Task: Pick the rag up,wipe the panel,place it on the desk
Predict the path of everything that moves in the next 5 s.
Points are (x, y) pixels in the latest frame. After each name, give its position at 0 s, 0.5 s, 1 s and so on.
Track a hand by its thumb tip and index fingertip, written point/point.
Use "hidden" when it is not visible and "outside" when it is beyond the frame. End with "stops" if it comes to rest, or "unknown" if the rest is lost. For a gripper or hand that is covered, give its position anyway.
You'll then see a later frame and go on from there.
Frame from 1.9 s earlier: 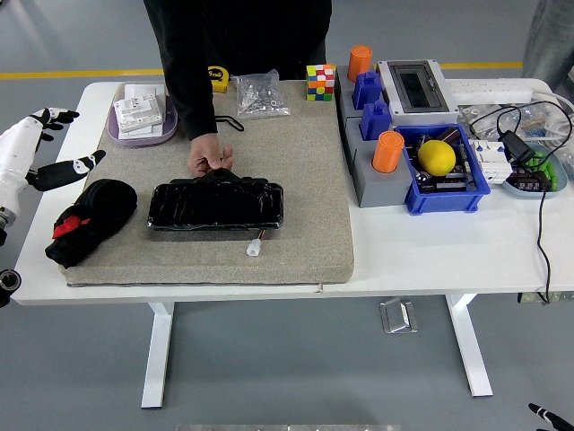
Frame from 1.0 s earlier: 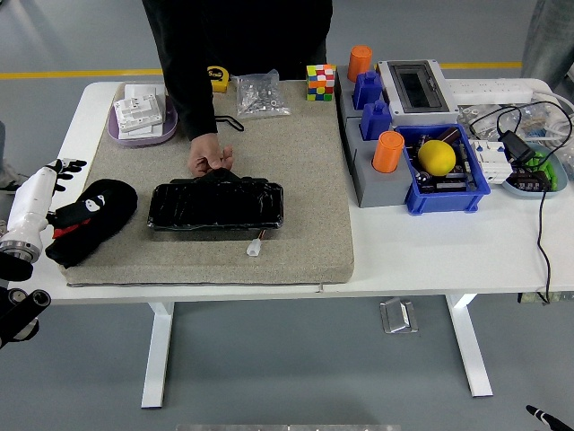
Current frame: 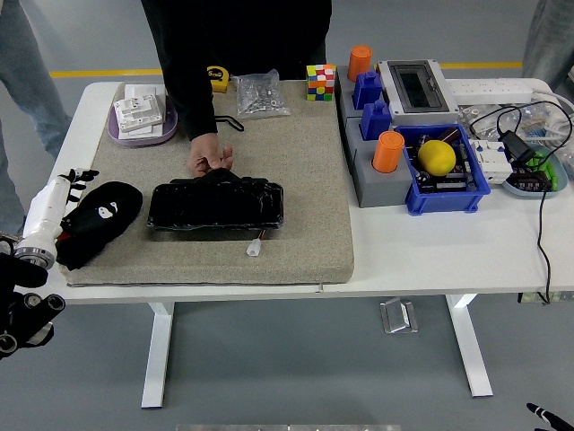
black rolled rag: (97, 224) (95, 223) (95, 222) (95, 223) (95, 225) (95, 227) (93, 218) (106, 196) (127, 198) (153, 197) (185, 200)
left robot hand: (124, 203)/(99, 172) (124, 200)/(100, 169) (128, 214)/(106, 181) (129, 214)/(106, 181) (123, 212)/(102, 185) (118, 213)/(102, 188) (115, 203)/(100, 179) (128, 185)/(114, 155) (149, 187)/(135, 158) (176, 187)/(163, 158) (206, 193)/(202, 162)

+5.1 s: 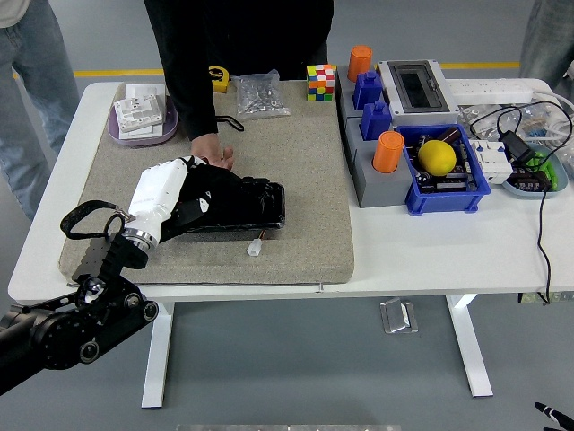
black rolled rag: (192, 201) (206, 200) (230, 203) (250, 207) (244, 206) (221, 202) (192, 199) (167, 198) (143, 195) (151, 195) (179, 199)
left robot hand: (213, 195)/(210, 163) (229, 194)/(227, 164) (254, 200)/(253, 171) (274, 209)/(275, 177) (267, 207)/(270, 175) (243, 200)/(246, 170) (213, 195)/(214, 163) (189, 192)/(189, 162) (165, 189)/(163, 157) (172, 188)/(170, 157) (201, 193)/(200, 162)

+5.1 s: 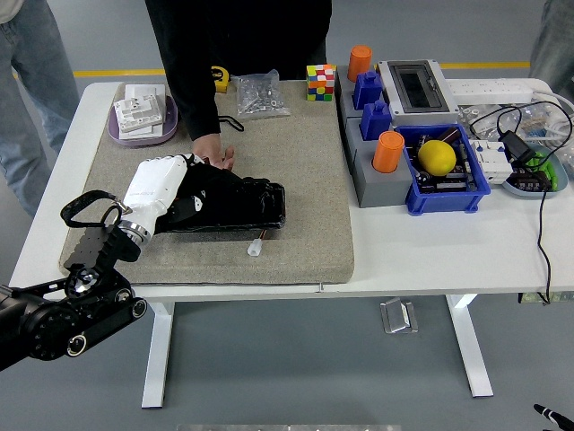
black rolled rag: (185, 199) (220, 201) (239, 203) (247, 206) (236, 205) (210, 204) (179, 202) (146, 200) (141, 200) (183, 199) (220, 207)
left robot hand: (206, 194)/(206, 163) (240, 200)/(243, 170) (262, 203)/(265, 172) (269, 207)/(274, 176) (257, 204)/(262, 174) (230, 202)/(234, 171) (199, 201)/(202, 170) (168, 197)/(170, 167) (163, 196)/(164, 165) (204, 197)/(208, 165) (241, 207)/(245, 176)

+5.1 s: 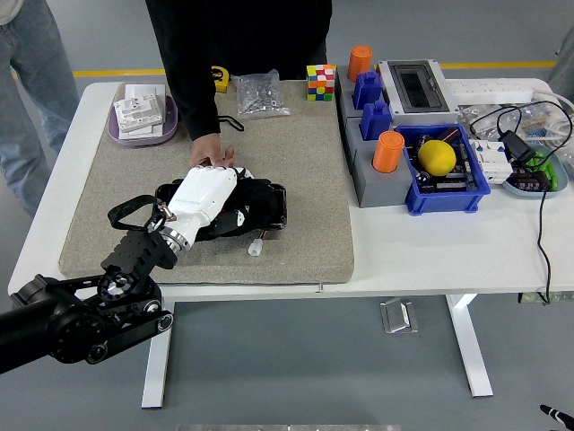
black rolled rag: (228, 208) (247, 205) (251, 206) (235, 202) (216, 201) (185, 200) (155, 201) (131, 203) (109, 204) (91, 207) (93, 217)
left robot hand: (248, 209)/(253, 178) (268, 206)/(274, 176) (273, 208)/(278, 177) (257, 203)/(262, 172) (238, 201)/(243, 170) (206, 198)/(210, 167) (176, 197)/(178, 167) (152, 199)/(151, 169) (129, 199)/(126, 169) (112, 202)/(108, 173) (117, 210)/(109, 181)

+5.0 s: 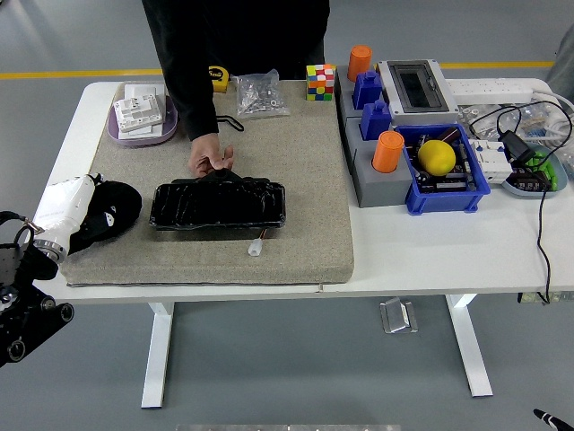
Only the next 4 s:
left robot hand: (117, 210)/(109, 181) (113, 212)/(103, 184) (121, 213)/(104, 182) (125, 212)/(101, 178) (125, 209)/(98, 174) (127, 203)/(99, 173) (127, 184)/(98, 158) (129, 150)/(99, 122) (133, 135)/(102, 101)

